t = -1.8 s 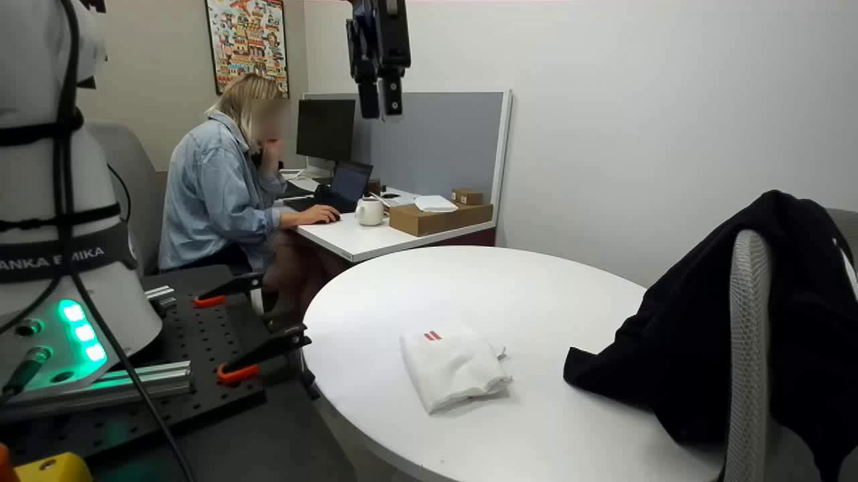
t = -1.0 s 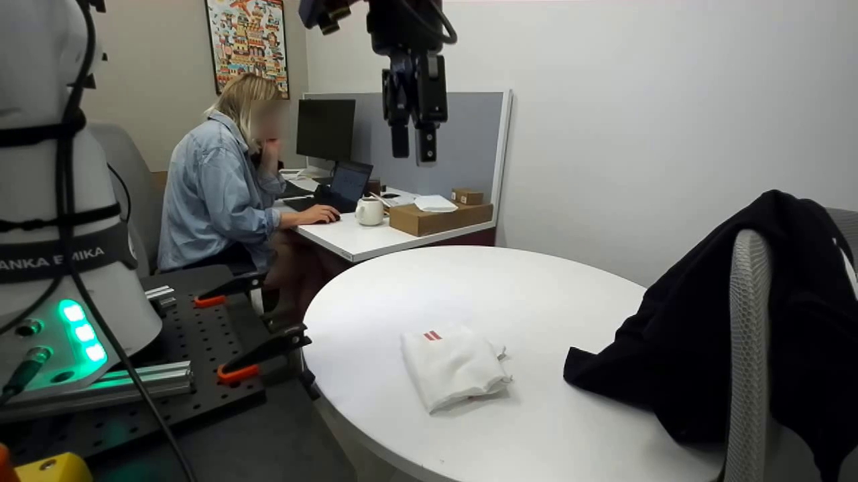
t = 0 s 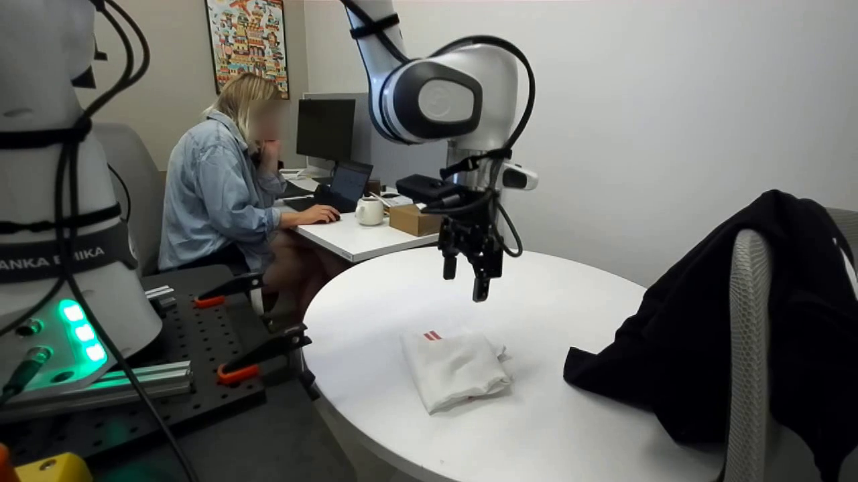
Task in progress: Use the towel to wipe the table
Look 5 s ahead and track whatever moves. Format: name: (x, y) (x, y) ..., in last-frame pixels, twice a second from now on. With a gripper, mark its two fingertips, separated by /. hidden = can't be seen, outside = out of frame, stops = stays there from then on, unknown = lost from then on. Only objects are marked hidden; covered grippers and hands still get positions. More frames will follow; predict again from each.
white towel with red stripes: (456, 368) (456, 368) (456, 368) (457, 368) (457, 368) (457, 368) (441, 359) (443, 352) (489, 363) (546, 388) (538, 397)
gripper: (480, 299)/(451, 279) (485, 343)/(459, 322) (477, 372)/(451, 350) (470, 375)/(460, 367) (468, 372)/(465, 370) (468, 372)/(466, 370) (455, 364)/(452, 362) (450, 348)/(447, 346) (506, 351)/(503, 349) (573, 396)/(569, 393) (565, 414)/(561, 411)

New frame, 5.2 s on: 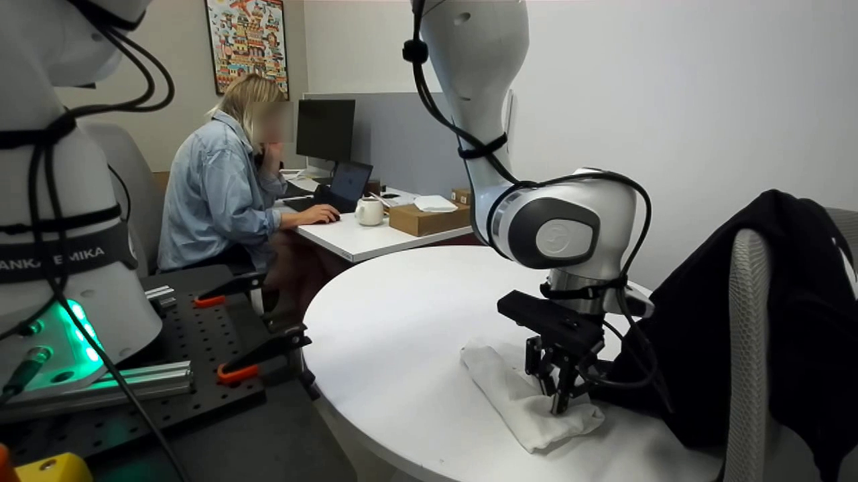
white towel with red stripes: (531, 396) (475, 376) (421, 367) (440, 360) (458, 353) (474, 348) (452, 361) (434, 375) (487, 393) (526, 380) (521, 379)
gripper: (556, 412)/(552, 409) (501, 386)/(498, 383) (447, 373)/(444, 371) (454, 375)/(451, 373) (502, 370)/(499, 368) (499, 354)/(496, 352) (467, 353)/(464, 351) (457, 382)/(454, 380) (525, 393)/(521, 390) (573, 372)/(568, 370) (568, 382)/(563, 380)

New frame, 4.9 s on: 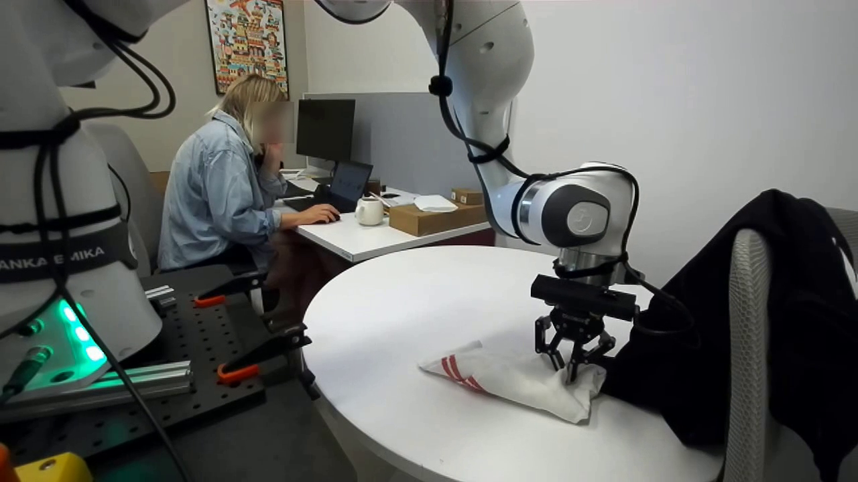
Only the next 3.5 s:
white towel with red stripes: (523, 378) (505, 385) (488, 393) (477, 396) (467, 398) stops
gripper: (568, 381)/(564, 379) (563, 382)/(559, 380) (535, 394)/(529, 392) (508, 395)/(493, 391) (537, 380)/(494, 369) (572, 320)/(519, 304) (564, 266)/(515, 252) (539, 209)/(491, 197)

